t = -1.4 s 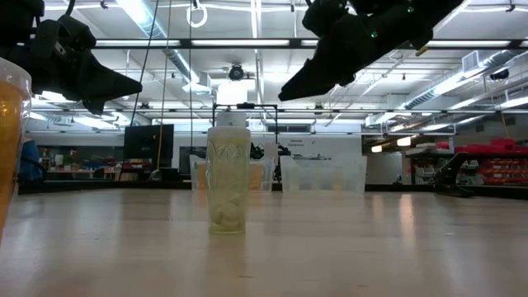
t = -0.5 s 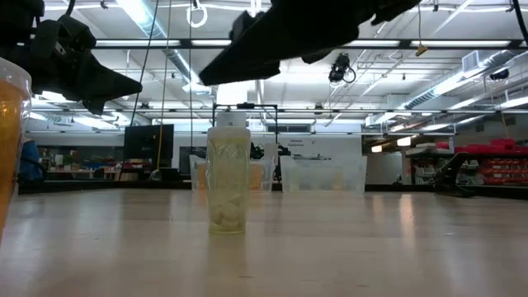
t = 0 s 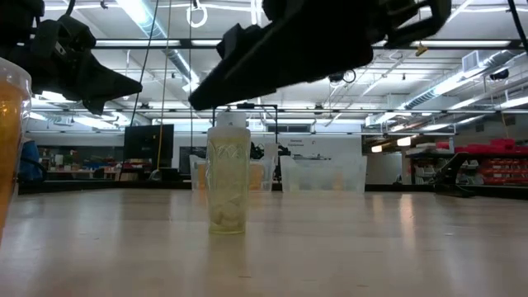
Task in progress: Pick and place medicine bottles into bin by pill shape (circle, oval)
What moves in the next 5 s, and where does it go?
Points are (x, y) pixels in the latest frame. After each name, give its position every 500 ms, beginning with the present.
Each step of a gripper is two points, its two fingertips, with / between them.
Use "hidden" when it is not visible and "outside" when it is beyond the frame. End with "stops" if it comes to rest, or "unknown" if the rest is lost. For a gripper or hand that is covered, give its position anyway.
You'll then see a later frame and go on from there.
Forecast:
pale yellow pill bottle: (229, 180) (231, 180) (233, 179) (236, 161) (246, 127) (265, 96) (288, 100) (310, 122) (329, 144) (336, 158) (335, 162)
robot's right gripper: (248, 89)/(208, 103) (246, 132)/(204, 137) (237, 142)/(207, 144) (234, 143)/(217, 143) (247, 101)/(237, 102) (260, 88)/(255, 89) (279, 83)/(278, 84) (304, 118)/(306, 117) (322, 141)/(326, 139) (330, 157)/(334, 155) (327, 159)/(331, 157)

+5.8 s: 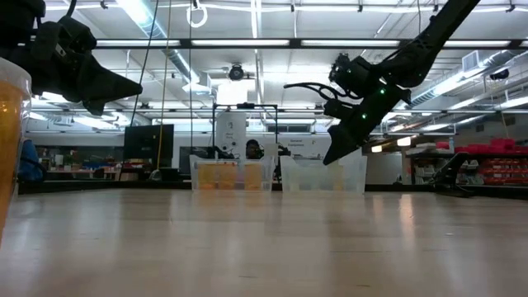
pale yellow pill bottle: (334, 167) (335, 167) (341, 172) stops
robot's right gripper: (325, 162)/(329, 161) (326, 163)/(329, 161) (332, 166)/(335, 165) (332, 167)/(335, 166) (330, 166)/(334, 164) (319, 151)/(322, 149) (298, 139)/(299, 138) (288, 124)/(286, 125) (293, 108)/(285, 112) (319, 84)/(298, 93) (347, 42)/(321, 54)

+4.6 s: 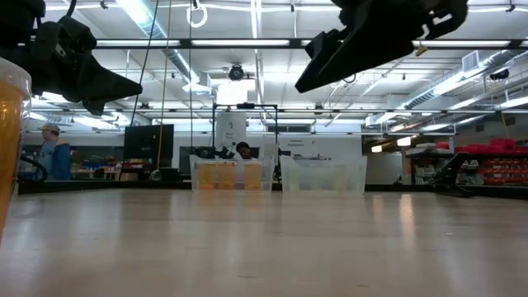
robot's left gripper: (141, 91)/(141, 90) (141, 92)/(141, 90) (142, 88)/(141, 87) (142, 64)/(141, 63) (143, 53)/(138, 45) (167, 48)/(153, 24) (180, 17)/outside (174, 42)/outside (156, 58)/outside (155, 9)/outside outside
robot's right gripper: (326, 79)/(302, 89) (354, 27)/(329, 39) (389, 5)/(361, 19) (425, 61)/(396, 68) (436, 73)/(405, 78) (427, 50)/(402, 57) (423, 68)/(402, 74) (437, 90)/(412, 96) (440, 78)/(416, 83) (459, 63)/(429, 73) (460, 65)/(429, 76)

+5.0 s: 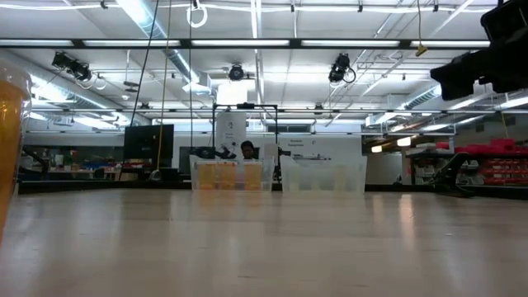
amber pill bottle: (8, 148) (8, 148) (8, 148) (18, 172) (36, 174) (72, 168) (184, 131) (247, 115) (241, 129) (244, 135) (247, 138)
robot's left gripper: outside outside outside outside outside (39, 143)/(73, 121) (196, 93)/(223, 72) (234, 111)/(251, 103) (227, 121)/(237, 122) (232, 128)/(240, 132) (239, 133)/(248, 136)
robot's right gripper: (460, 65)/(429, 76) (457, 74)/(428, 87) (454, 76)/(427, 88) (454, 77)/(427, 89) (454, 77)/(427, 89) (454, 77)/(427, 89) (454, 77)/(427, 89) (452, 73)/(425, 83) (445, 40)/(422, 52) (446, 45)/(423, 57) (444, 50)/(422, 61)

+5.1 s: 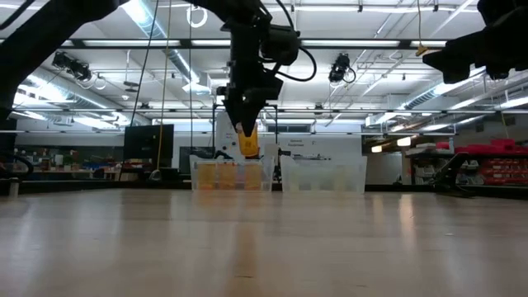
amber pill bottle: (248, 139) (241, 136) (243, 139) (241, 141) (236, 150) (239, 163) (238, 168) (236, 171) (234, 173) (231, 175) (230, 176)
amber pill bottle: (227, 175) (227, 175) (227, 175) (227, 175) (227, 175) (226, 175) (224, 175) (221, 175) (218, 175) stops
robot's left gripper: (239, 133)/(247, 137) (233, 131)/(242, 137) (234, 136)/(248, 139) (233, 137)/(247, 139) (224, 150)/(238, 153) (234, 158)/(249, 159) (232, 164)/(248, 163) (226, 166)/(242, 165) (227, 166)/(242, 166) (217, 167)/(234, 166) (224, 161)/(242, 160)

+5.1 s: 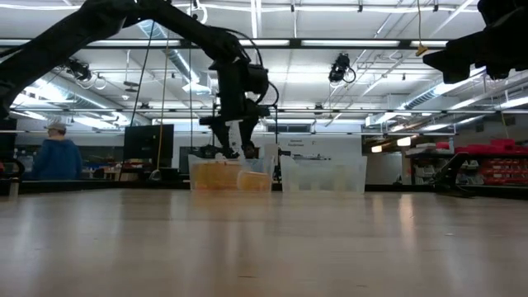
robot's left gripper: (228, 155)/(245, 153) (251, 142)/(254, 144) (256, 142)/(253, 145) (256, 166)/(253, 169) (247, 173)/(244, 176) (249, 174)/(246, 177) (249, 178)/(246, 181) (254, 178)/(252, 181) (252, 179)/(251, 184) (247, 187)/(245, 191) (240, 185)/(237, 188)

